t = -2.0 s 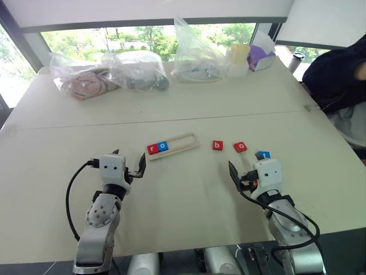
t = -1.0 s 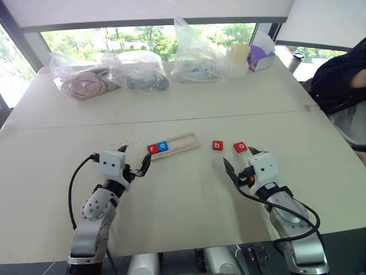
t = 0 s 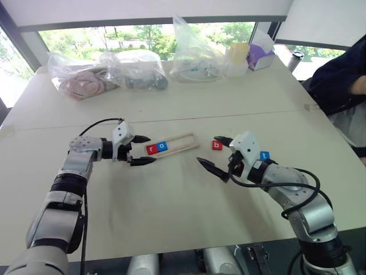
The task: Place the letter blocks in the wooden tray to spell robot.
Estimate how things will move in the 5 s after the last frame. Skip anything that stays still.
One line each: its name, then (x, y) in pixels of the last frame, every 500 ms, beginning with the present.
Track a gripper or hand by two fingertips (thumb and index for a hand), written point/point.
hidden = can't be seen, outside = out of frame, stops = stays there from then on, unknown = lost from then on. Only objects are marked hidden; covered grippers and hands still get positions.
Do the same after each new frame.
wooden tray: (172, 146) (172, 146) (172, 146) (176, 152) (183, 160) (190, 169) (189, 171) (186, 172) stops
red letter r block: (152, 149) (152, 149) (152, 149) (156, 154) (162, 162) (169, 170) (167, 172) (163, 173) stops
blue letter o block: (162, 146) (162, 146) (163, 147) (167, 152) (173, 160) (180, 168) (179, 170) (175, 171) stops
red letter b block: (217, 146) (217, 146) (217, 146) (218, 146) (218, 146) (219, 146) (217, 146) (213, 147) (215, 147) (227, 148) (234, 162)
blue letter t block: (264, 156) (264, 156) (264, 156) (264, 156) (265, 156) (265, 157) (263, 157) (258, 156) (256, 155) hidden hidden
left gripper: (151, 139)/(157, 159) (153, 141)/(159, 160) (154, 142)/(160, 159) (158, 146)/(163, 165) (164, 152)/(168, 173) (170, 158)/(174, 182) (162, 164)/(167, 187) (146, 170)/(152, 193) (141, 171)/(148, 195) (143, 172)/(150, 195) (147, 172)/(154, 196)
right gripper: (197, 158)/(213, 137) (196, 155)/(214, 136) (196, 153)/(214, 134) (196, 152)/(214, 133) (197, 151)/(215, 132) (198, 151)/(216, 131) (198, 150)/(214, 134) (198, 150)/(212, 139) (202, 151)/(215, 142) (219, 153)/(229, 145) (227, 166)/(237, 157)

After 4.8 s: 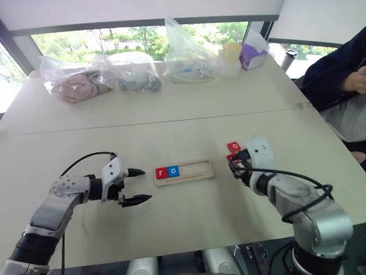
red letter b block: (233, 159) (236, 168) (237, 172) (237, 172) (231, 171) (207, 168) (191, 167) (186, 168) stops
left gripper: (145, 172)/(152, 196) (150, 172)/(157, 197) (152, 171)/(158, 196) (150, 170)/(157, 196) (149, 171)/(156, 196) (149, 172)/(156, 197) (150, 173)/(158, 198) (152, 172)/(160, 198) (152, 170)/(161, 196) (153, 168)/(162, 194) (154, 167)/(162, 193)
right gripper: (229, 163)/(237, 155) (225, 171)/(237, 160) (230, 177)/(239, 160) (236, 183)/(240, 158) (231, 179)/(234, 164) (208, 174)/(208, 162) (194, 173)/(192, 161) (189, 173)/(187, 161) (187, 171)/(184, 152) (185, 163)/(183, 138) (182, 159)/(183, 135)
human hand: (363, 68)/(365, 70) (363, 67)/(365, 69) outside outside outside (353, 44)/(365, 26) (352, 42)/(365, 25) outside outside outside (353, 34)/(365, 15)

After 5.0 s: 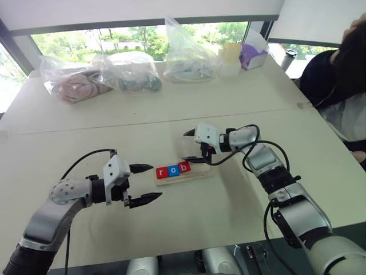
red letter o block: hidden hidden hidden (235, 147) (234, 147) (234, 147) (232, 154) (231, 168) (231, 170) stops
left gripper: (154, 167)/(162, 193) (155, 166)/(164, 192) (155, 166)/(164, 191) (155, 165)/(164, 191) (158, 165)/(166, 190) (160, 164)/(168, 189) (162, 162)/(170, 188) (165, 158)/(173, 184) (166, 156)/(174, 183) stops
right gripper: (182, 159)/(183, 135) (182, 159)/(183, 135) (183, 161)/(184, 137) (190, 149)/(194, 126) (211, 147)/(222, 133) (222, 150)/(234, 141) (223, 157)/(233, 148) (225, 171)/(232, 161) (227, 178)/(233, 160) (230, 184)/(234, 159) (231, 180)/(232, 163)
human hand: (353, 34)/(365, 15) (355, 41)/(365, 23) (359, 47)/(365, 30) outside (360, 48)/(365, 33) outside outside (362, 50)/(365, 35) (362, 50)/(365, 35) (362, 50)/(365, 36) outside

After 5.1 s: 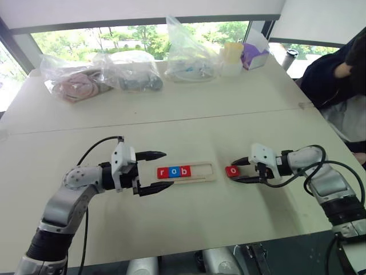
red letter o block: (232, 171) (230, 170) (232, 169) (233, 169) (228, 169) (207, 169) (202, 169) (201, 169) (201, 169) (199, 169) (198, 169)
right gripper: (231, 179)/(231, 164) (225, 164)/(224, 151) (227, 171)/(227, 158) (229, 176)/(230, 162) (226, 176)/(226, 163) (207, 177)/(204, 163) (201, 176)/(198, 162) (201, 177)/(198, 156) (206, 168)/(204, 143) (234, 157)/(244, 146) (249, 154)/(262, 149)

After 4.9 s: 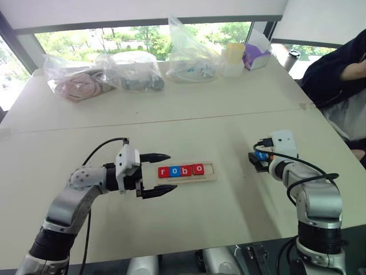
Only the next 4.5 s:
blue letter t block: (260, 156) (258, 155) (235, 167) (235, 169) (233, 170) (227, 169) (221, 169) (215, 170) (211, 170) (210, 170)
right gripper: (248, 154)/(262, 148) (251, 156)/(262, 151) (229, 168)/(240, 163) (228, 171)/(242, 157) (229, 179)/(238, 157) (225, 178)/(230, 159) (220, 176)/(222, 161) (216, 177)/(215, 164) (213, 177)/(212, 164) (212, 176)/(210, 164)

